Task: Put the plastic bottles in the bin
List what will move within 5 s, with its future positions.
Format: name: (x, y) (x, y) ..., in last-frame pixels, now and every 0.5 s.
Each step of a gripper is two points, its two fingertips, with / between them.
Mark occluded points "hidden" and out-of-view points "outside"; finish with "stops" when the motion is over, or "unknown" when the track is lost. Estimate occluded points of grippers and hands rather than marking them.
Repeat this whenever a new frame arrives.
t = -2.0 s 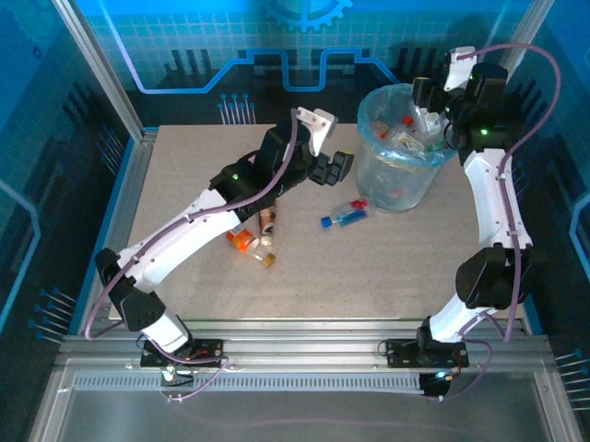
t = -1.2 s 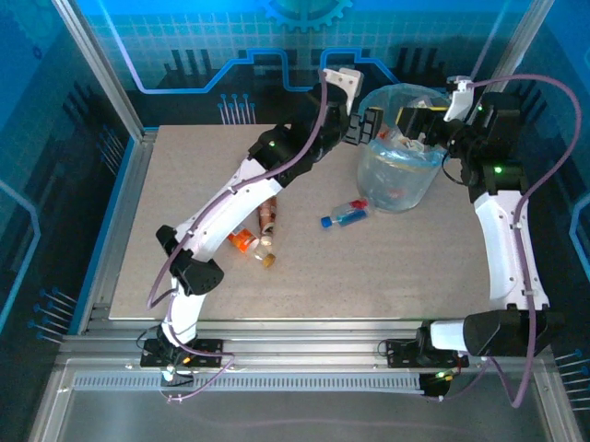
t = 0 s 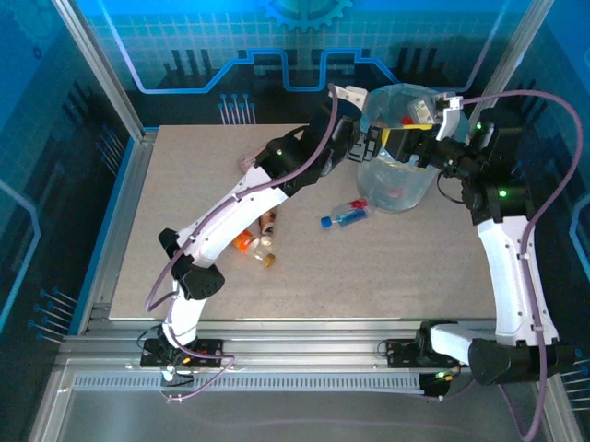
brown coffee bottle: (266, 215) (266, 215) (266, 215) (266, 215) (266, 215) (266, 215) (266, 215) (266, 215) (267, 216) (272, 202) (282, 164)
robot's left gripper: (339, 122)/(374, 132) (342, 134)/(374, 152) (326, 137)/(357, 157) (259, 155)/(292, 167) (223, 166)/(255, 170) (208, 156)/(240, 156) (212, 157)/(244, 157) (209, 155)/(241, 153) (209, 157)/(241, 154) (210, 160)/(241, 156) (213, 151)/(242, 147)
robot's right gripper: (385, 132)/(403, 130) (381, 134)/(398, 131) (347, 161)/(361, 146) (290, 190)/(298, 168) (261, 198)/(272, 181) (271, 203)/(290, 194) (275, 199)/(297, 191) (254, 206)/(276, 197) (252, 213)/(273, 207) (255, 212)/(272, 207) (254, 165)/(270, 158)

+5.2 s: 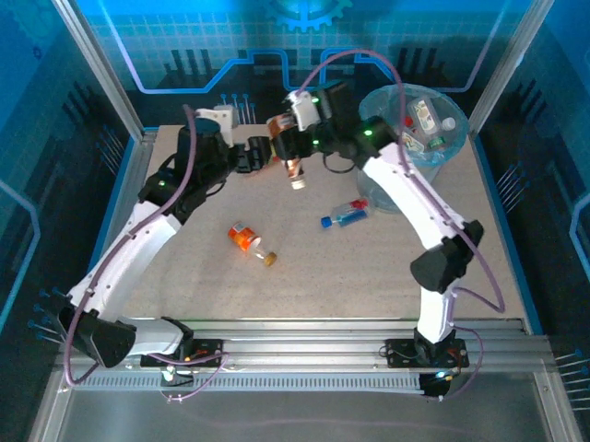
brown coffee bottle: (287, 149) (382, 109) (403, 98) (393, 115) (390, 131) (389, 133) (389, 133) (389, 133) (389, 133) (389, 133) hidden
orange-label bottle: (252, 243) (252, 243) (252, 243) (252, 243) (252, 243) (252, 243) (252, 243) (252, 243) (253, 243) (271, 202) (343, 103)
robot's left gripper: (234, 142)/(265, 141) (320, 140)/(350, 151) (324, 156)/(354, 167) (315, 159)/(346, 170) (311, 163)/(342, 174) (279, 172)/(312, 182) (213, 212)/(248, 211) (158, 243)/(192, 233) (164, 248)/(198, 238) (185, 223)/(221, 218) (263, 158)/(298, 164)
robot's right gripper: (276, 145)/(292, 138) (405, 99)/(423, 99) (396, 79)/(414, 80) (381, 96)/(405, 96) (385, 82)/(406, 82) (312, 126)/(332, 116) (246, 191)/(261, 175) (221, 245)/(238, 226) (234, 247)/(252, 227) (241, 232)/(253, 218) (342, 80)/(363, 73)

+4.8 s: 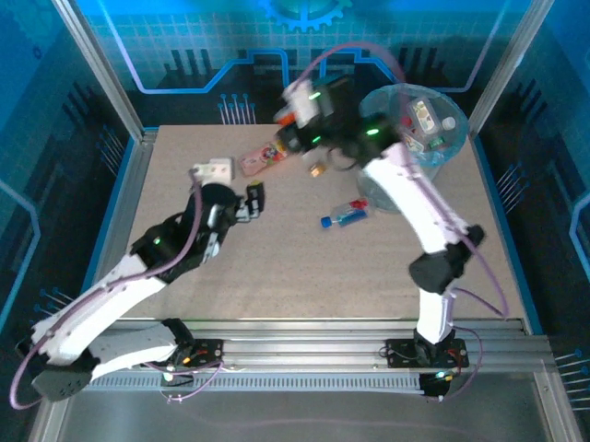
orange-label bottle: (300, 139) (369, 90) (377, 101) (382, 108) (388, 115) (386, 121) (385, 127) stops
blue-capped water bottle: (348, 214) (348, 214) (348, 214) (348, 214) (348, 214) (346, 218) (345, 221) (343, 224) stops
clear square bottle with white label: (425, 117) hidden hidden hidden hidden hidden hidden (441, 128) stops
robot's left gripper: (218, 183)/(255, 184) (312, 148)/(344, 158) (342, 154)/(370, 164) (342, 157)/(370, 166) (338, 161)/(367, 170) (339, 160)/(367, 169) (340, 156)/(369, 165) (338, 163)/(367, 171) (338, 163)/(367, 171) (316, 163)/(346, 172) (249, 194)/(285, 203)
robot's right gripper: (282, 137)/(299, 125) (358, 67)/(378, 62) (365, 92)/(387, 88) (378, 73)/(407, 69) (386, 88)/(402, 88) (381, 101)/(400, 100) (393, 79)/(411, 78) (441, 108)/(450, 109) (432, 113)/(443, 114) (406, 103)/(427, 102) (327, 219)/(353, 205)

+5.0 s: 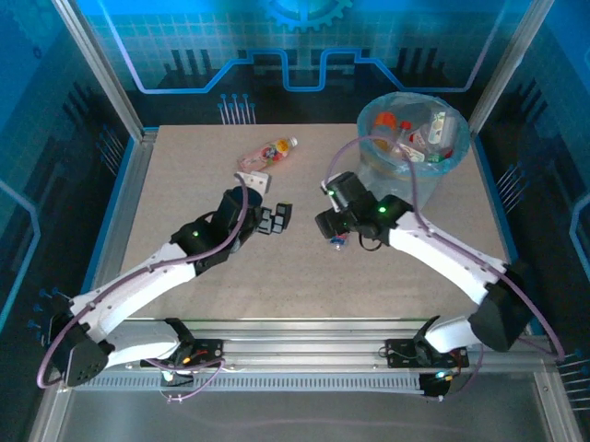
blue-capped water bottle: (340, 225) (339, 225) (331, 219) (370, 115) (401, 127) (408, 134) (410, 134) (414, 133) (421, 133) stops
robot's left gripper: (248, 194)/(284, 203) (233, 199)/(270, 205) (235, 199)/(271, 206) (232, 186)/(270, 193) (233, 187)/(271, 193) (234, 187)/(272, 194) (236, 189)/(273, 196) (237, 170)/(274, 174) (250, 139)/(279, 141) (247, 152)/(273, 155) (244, 155)/(266, 163)
robot's right gripper: (327, 219)/(353, 206) (328, 230)/(355, 220) (324, 222)/(337, 217) (367, 123)/(384, 120) (391, 121)/(411, 118) (399, 116)/(426, 110) (397, 125)/(412, 122) (381, 118)/(404, 116) (346, 160)/(374, 150) (323, 192)/(347, 178) (313, 197)/(335, 181)

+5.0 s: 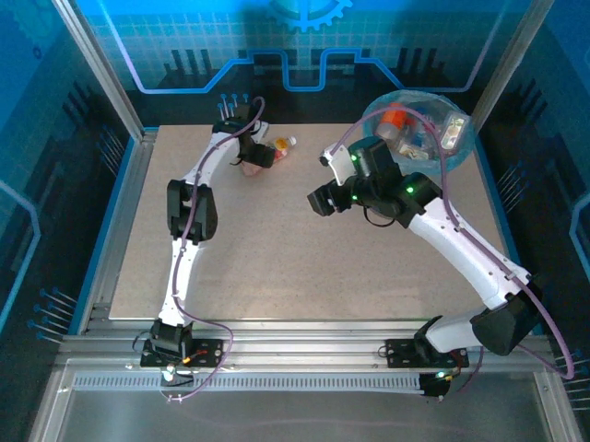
pink-label bottle: (266, 156) (270, 151) (260, 154) (294, 133) (321, 180) (325, 190) (376, 138) (403, 118) (405, 119) (404, 118) (415, 122)
robot's left gripper: (244, 155)/(266, 163) (243, 159)/(265, 170) (247, 172)/(263, 179) (278, 154)/(296, 167) (314, 203)/(325, 226) (312, 207)/(322, 231) (297, 186)/(318, 223) (288, 186)/(313, 219) (290, 188)/(315, 221) (296, 192)/(319, 224) (296, 183)/(320, 215)
robot's right gripper: (313, 197)/(335, 181) (303, 203)/(325, 186) (304, 204)/(326, 186) (331, 173)/(357, 158) (343, 162)/(370, 141) (336, 159)/(345, 153) (371, 115)/(378, 112) (407, 87)/(417, 85) (415, 95)/(424, 94) (404, 95)/(413, 93) (418, 83)/(429, 82)

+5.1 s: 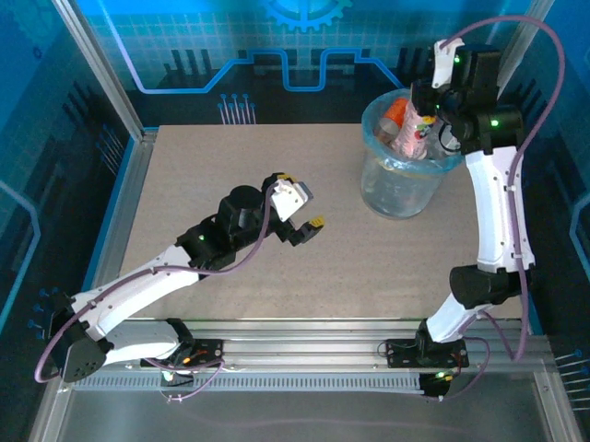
pink-label bottle: (418, 123) (421, 129) (419, 126) (416, 123) (413, 122) (410, 122) (406, 122) stops
robot's left gripper: (296, 183)/(321, 215) (301, 185)/(324, 217) (301, 185)/(324, 217) (301, 185)/(324, 217) (301, 185)/(324, 217) (301, 185)/(324, 217) (300, 185)/(324, 216) (298, 184)/(323, 215) (297, 183)/(322, 213) (269, 168)/(304, 191) (177, 196)/(213, 191)
robot's right gripper: (420, 88)/(431, 87) (425, 106)/(435, 105) (417, 98)/(427, 98) (408, 94)/(431, 95) (411, 90)/(431, 93) (408, 92)/(443, 98) (406, 79)/(419, 79) (398, 103)/(406, 103) (393, 98)/(413, 99) (418, 108)/(452, 112) (448, 205)/(484, 219)

